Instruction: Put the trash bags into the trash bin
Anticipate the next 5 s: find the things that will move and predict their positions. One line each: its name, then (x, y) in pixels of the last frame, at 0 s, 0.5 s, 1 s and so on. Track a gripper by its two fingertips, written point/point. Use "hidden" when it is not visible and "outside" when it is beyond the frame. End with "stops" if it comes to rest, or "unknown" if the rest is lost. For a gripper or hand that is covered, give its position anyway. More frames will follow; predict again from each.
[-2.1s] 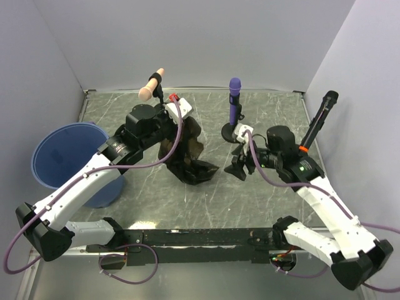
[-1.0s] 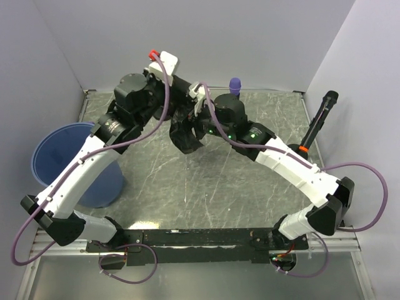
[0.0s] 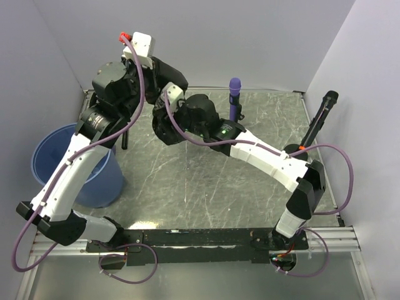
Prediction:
black trash bag: (169, 110) (181, 109) (189, 114) (197, 122) (197, 118) (197, 113) (202, 113) (206, 105) (203, 62) (197, 55) (196, 91)
robot's left gripper: (158, 63)/(158, 63) (146, 66)/(168, 75) (154, 99)/(174, 117) (165, 140)/(178, 158) (170, 123)/(185, 140) (153, 112)/(171, 129) (161, 102)/(176, 122) (184, 121)/(184, 121) (164, 33)/(164, 33) (174, 150)/(174, 150) (165, 56)/(165, 56)
robot's right gripper: (160, 124)/(171, 112) (186, 103)/(186, 103) (207, 118)/(207, 118) (208, 101)/(208, 101) (209, 100)/(209, 100) (211, 95)/(211, 95) (211, 95)/(211, 95) (225, 89)/(225, 89) (240, 19)/(240, 19) (221, 129)/(221, 129) (231, 45)/(231, 45)

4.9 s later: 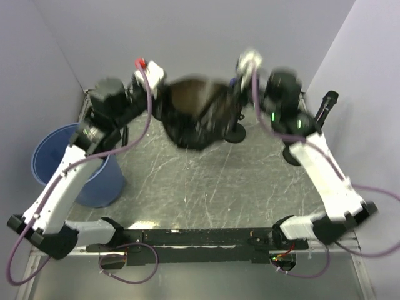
black trash bag: (196, 112) (197, 41) (205, 179) (210, 167) (214, 152) (205, 34) (205, 118) (205, 148) (196, 132) (185, 122) (189, 110)
robot's left gripper: (168, 87)/(168, 87) (146, 34)/(146, 34) (168, 157)/(168, 157) (149, 14)/(149, 14) (172, 171)/(172, 171) (158, 14)/(158, 14) (174, 142)/(174, 142) (176, 112)/(176, 112) (176, 115)/(176, 115) (186, 97)/(186, 97) (189, 90)/(189, 90)
robot's right gripper: (226, 86)/(226, 86) (244, 24)/(244, 24) (233, 162)/(233, 162) (250, 1)/(250, 1) (231, 175)/(231, 175) (245, 13)/(245, 13) (230, 143)/(230, 143) (232, 128)/(232, 128) (235, 138)/(244, 129) (206, 152)/(216, 127) (180, 145)/(192, 126)

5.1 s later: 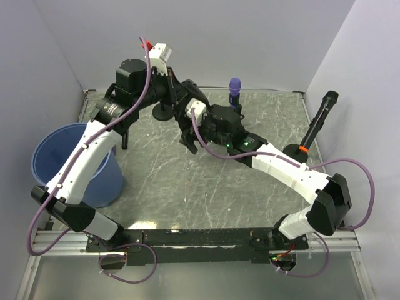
black trash bag: (190, 108) (188, 103) (185, 95) (179, 85) (186, 83) (204, 96) (204, 110) (202, 119) (199, 121) (197, 118) (193, 116)
robot's left gripper: (189, 90)/(189, 90) (183, 84)/(183, 84) (168, 65)/(168, 65) (166, 62)/(166, 62) (160, 62)/(162, 61) (151, 90)/(169, 109) (171, 108)/(179, 132) (183, 125)/(183, 125) (181, 128)/(181, 128) (184, 120)/(184, 120) (186, 123)/(186, 123)
robot's right gripper: (180, 140)/(191, 122) (191, 112)/(191, 112) (173, 138)/(185, 117) (162, 115)/(174, 97) (176, 102)/(176, 102) (198, 109)/(198, 109) (198, 122)/(198, 122) (198, 122)/(198, 122) (216, 104)/(224, 96) (197, 129)/(204, 112) (189, 124)/(196, 115)

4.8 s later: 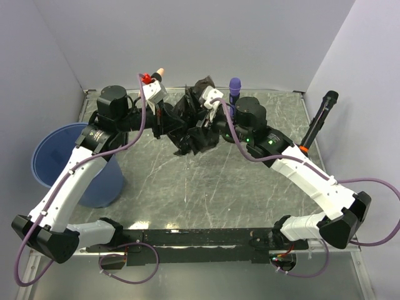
black trash bag: (195, 119) (191, 113) (193, 129) (193, 145) (207, 132) (207, 127) (205, 126) (207, 146) (206, 142) (206, 139) (204, 139)
robot's left gripper: (186, 123)/(186, 123) (181, 124)/(181, 124) (163, 130)/(163, 130) (147, 95)/(165, 109) (181, 124)/(186, 140) (195, 125)/(201, 142) (208, 133)/(208, 133) (205, 132)/(205, 132) (205, 122)/(205, 122) (203, 123)/(203, 123) (197, 131)/(197, 131)
robot's right gripper: (186, 131)/(195, 116) (197, 115)/(198, 114) (213, 119)/(213, 119) (205, 126)/(205, 126) (200, 98)/(200, 98) (200, 97)/(200, 97) (200, 95)/(200, 95) (218, 92)/(234, 85) (208, 140)/(217, 125) (201, 132)/(207, 125) (209, 128)/(211, 126)

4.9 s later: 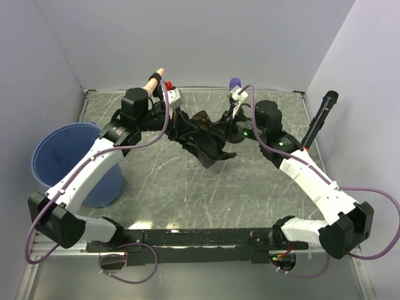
black trash bag: (206, 138) (199, 142) (201, 42) (202, 105) (207, 141) (213, 52) (207, 103) (216, 115) (215, 67) (208, 164) (216, 104)
robot's left gripper: (199, 129)/(199, 129) (191, 129)/(191, 129) (167, 44)/(167, 44) (173, 124)/(173, 124) (179, 111)/(179, 111) outside (168, 175)/(168, 175) (180, 90)/(180, 90) (140, 5)/(140, 5) (176, 162)/(176, 162) (179, 76)/(179, 76)
robot's right gripper: (208, 128)/(211, 125) (216, 118)/(216, 118) (244, 20)/(244, 20) (233, 115)/(233, 115) (231, 106)/(231, 106) outside (230, 164)/(230, 164) (236, 61)/(236, 61) (276, 0)/(276, 0) (233, 153)/(233, 153) (240, 55)/(240, 55)

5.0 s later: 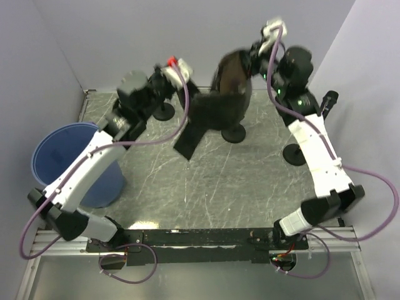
black trash bag: (216, 101) (213, 59) (212, 146) (217, 89) (202, 123) (199, 156) (205, 156) (215, 151) (235, 139) (245, 113) (244, 94)
blue trash bin: (78, 164) (78, 164) (78, 164) (78, 164) (78, 164) (78, 164) (78, 164) (78, 164) (101, 164) (144, 153) (182, 147)
robot's left gripper: (178, 68)/(178, 68) (161, 42)/(161, 42) (171, 166)/(171, 166) (176, 73)/(176, 73) (168, 92)/(168, 92) (166, 152)/(166, 154) (133, 115)/(153, 141) (104, 154)/(125, 166) (122, 168)/(122, 168) (155, 175)/(156, 175) (187, 159)/(187, 159)
robot's right gripper: (240, 48)/(240, 48) (274, 33)/(274, 33) (232, 156)/(232, 156) (234, 44)/(234, 44) (239, 95)/(239, 95) (237, 148)/(237, 148) (238, 122)/(238, 122) (242, 113)/(242, 113) (246, 92)/(246, 92) (251, 56)/(251, 56) (275, 18)/(275, 18)

